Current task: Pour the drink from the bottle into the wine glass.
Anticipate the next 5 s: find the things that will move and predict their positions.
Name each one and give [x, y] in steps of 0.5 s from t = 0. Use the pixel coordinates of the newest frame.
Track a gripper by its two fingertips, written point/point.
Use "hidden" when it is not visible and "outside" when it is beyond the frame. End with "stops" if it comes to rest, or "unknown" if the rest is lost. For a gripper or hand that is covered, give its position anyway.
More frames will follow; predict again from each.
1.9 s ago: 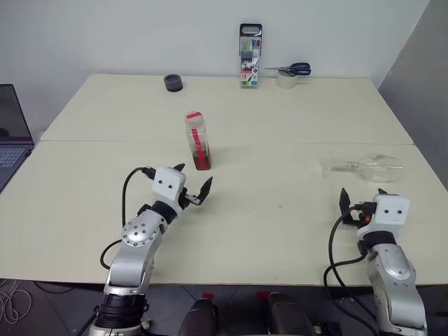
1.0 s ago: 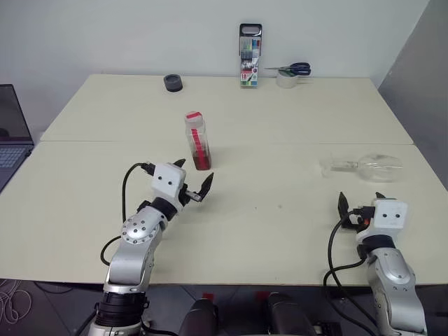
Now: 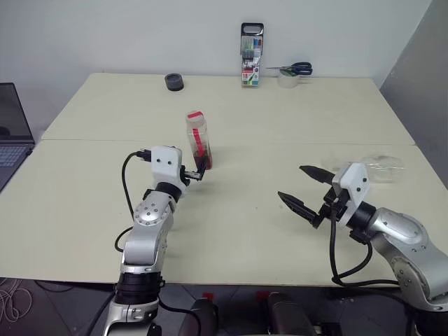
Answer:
clear drink bottle with red tape: [199, 142] [199, 142] [199, 142] [199, 143] [198, 145] [238, 160] [250, 168] [252, 173] [253, 175] [254, 171] [254, 169]
bottle cap with red stripe: [194, 118] [194, 118] [194, 118] [194, 118] [193, 122] [239, 135] [252, 143] [255, 150] [257, 153] [258, 147] [258, 145]
left gripper: [173, 148]/[206, 154] [176, 140]/[209, 144] [179, 132]/[212, 134] [182, 127]/[213, 129] [185, 130]/[208, 131] [239, 143]/[253, 152] [255, 150]/[265, 164] [258, 155]/[266, 173] [260, 157]/[268, 176] [260, 153]/[268, 171] [260, 151]/[268, 169]
right gripper: [278, 192]/[299, 167] [274, 190]/[294, 164] [270, 188]/[289, 160] [267, 186]/[286, 158] [267, 183]/[287, 155] [262, 158]/[288, 133] [254, 154]/[275, 132] [245, 156]/[260, 139] [246, 160]/[257, 138] [247, 159]/[268, 135] [244, 151]/[272, 133]

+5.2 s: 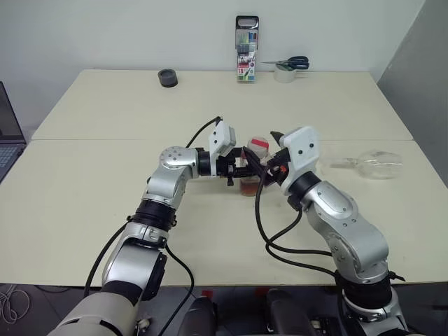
right gripper: [243, 147]/[270, 132] [243, 149]/[266, 134] [244, 153]/[270, 132] [244, 153]/[275, 131] [244, 143]/[271, 129] [246, 149]/[262, 133] [250, 161]/[264, 135] [255, 158]/[273, 134] [259, 156]/[282, 133] [250, 154]/[275, 129] [247, 149]/[274, 124]

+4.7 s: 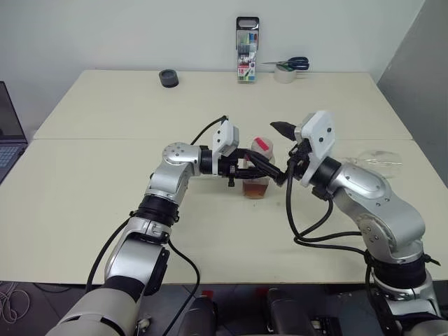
clear drink bottle with red tape: [258, 171] [258, 172] [258, 172] [258, 172] [258, 172] [258, 172] [258, 172] [258, 172] [259, 172] [258, 172] [243, 168]
bottle cap with red stripe: [262, 146] [262, 147] [262, 147] [262, 147] [262, 147] [262, 147] [262, 148] [262, 148] [262, 147] [268, 141] [291, 144]
left gripper: [263, 153]/[271, 172] [263, 153]/[271, 173] [263, 153]/[271, 173] [263, 153]/[271, 173] [263, 153]/[271, 173] [263, 153]/[271, 173] [263, 154]/[271, 173] [264, 154]/[271, 174] [265, 154]/[273, 173] [265, 155]/[273, 174] [249, 152]/[258, 168]
right gripper: [244, 149]/[270, 124] [249, 149]/[276, 125] [253, 152]/[279, 128] [254, 155]/[280, 132] [255, 155]/[281, 132] [257, 156]/[282, 132] [254, 163]/[278, 137] [252, 159]/[274, 134] [251, 151]/[267, 134] [257, 144]/[270, 129] [274, 152]/[287, 137]

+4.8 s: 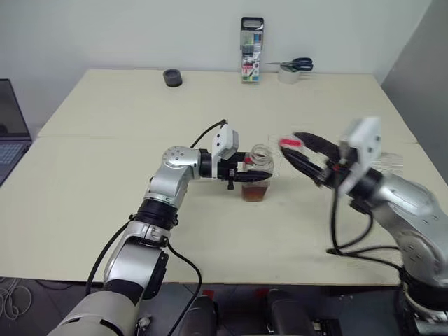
clear drink bottle with red tape: [258, 173] [222, 162] [186, 150] [155, 141] [143, 142] stops
bottle cap with red stripe: [291, 144] hidden hidden hidden hidden hidden hidden hidden [311, 202] stops
clear wine glass: [363, 164] [363, 164] [363, 164] [363, 164] [363, 164] [363, 164] [363, 164] [363, 164] [363, 164] [361, 163] [355, 160]
left gripper: [265, 156]/[273, 175] [224, 145]/[236, 159] [182, 133]/[199, 142] [146, 126]/[167, 132] [135, 138]/[161, 143] [130, 145]/[161, 150] [137, 168]/[167, 176] [175, 175]/[196, 192] [233, 169]/[242, 201] [236, 164]/[243, 196] [237, 163]/[244, 195]
right gripper: [280, 147]/[293, 134] [265, 160]/[279, 141] [250, 173]/[266, 149] [233, 184]/[250, 155] [214, 186]/[229, 156] [213, 189]/[228, 159] [240, 196]/[260, 169] [286, 187]/[299, 166] [341, 170]/[339, 154] stops

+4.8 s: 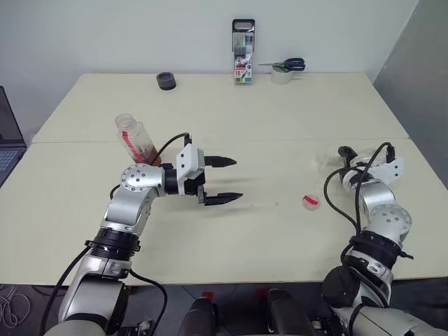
clear wine glass: [359, 162] [349, 157] [339, 152] [329, 148] [289, 148] [248, 148] [224, 149] stops
left gripper: [237, 162]/[244, 195] [237, 164]/[244, 196] [236, 166]/[244, 198] [235, 167]/[244, 199] [207, 169]/[222, 196] [180, 170]/[200, 193] [163, 168]/[188, 188] [165, 170]/[189, 190] [159, 177]/[185, 194] [147, 184]/[176, 195] [140, 172]/[170, 182]
right gripper: [346, 167]/[344, 154] [335, 168]/[336, 157] [324, 168]/[329, 160] [314, 169]/[322, 163] [276, 167]/[286, 160] [238, 165]/[250, 157] [214, 166]/[234, 153] [218, 172]/[237, 155] [231, 186]/[247, 163] [242, 201]/[256, 174] [240, 204]/[253, 173]

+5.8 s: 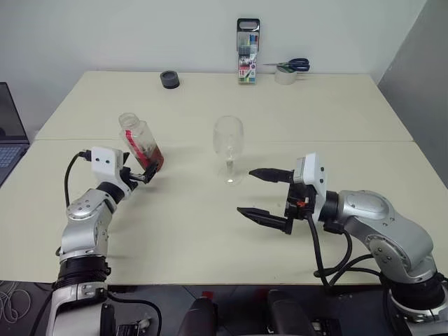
clear drink bottle with red tape: [141, 142] [142, 143] [144, 143] [150, 137] [176, 109] [183, 106] [190, 102] [196, 95] stops
left gripper: [130, 153]/[159, 160] [133, 148]/[159, 155] [136, 144]/[158, 150] [144, 135]/[163, 140] [172, 102]/[191, 111] [183, 95]/[194, 110] [194, 88]/[197, 109] [200, 80]/[201, 103] [200, 77]/[200, 101] stops
right gripper: [237, 209]/[249, 173] [235, 208]/[248, 172] [235, 206]/[248, 170] [236, 199]/[250, 164] [244, 169]/[263, 139] [240, 159]/[262, 132] [237, 150]/[260, 125] [236, 150]/[258, 126] [234, 153]/[257, 129] [233, 158]/[256, 133] [234, 160]/[256, 135]

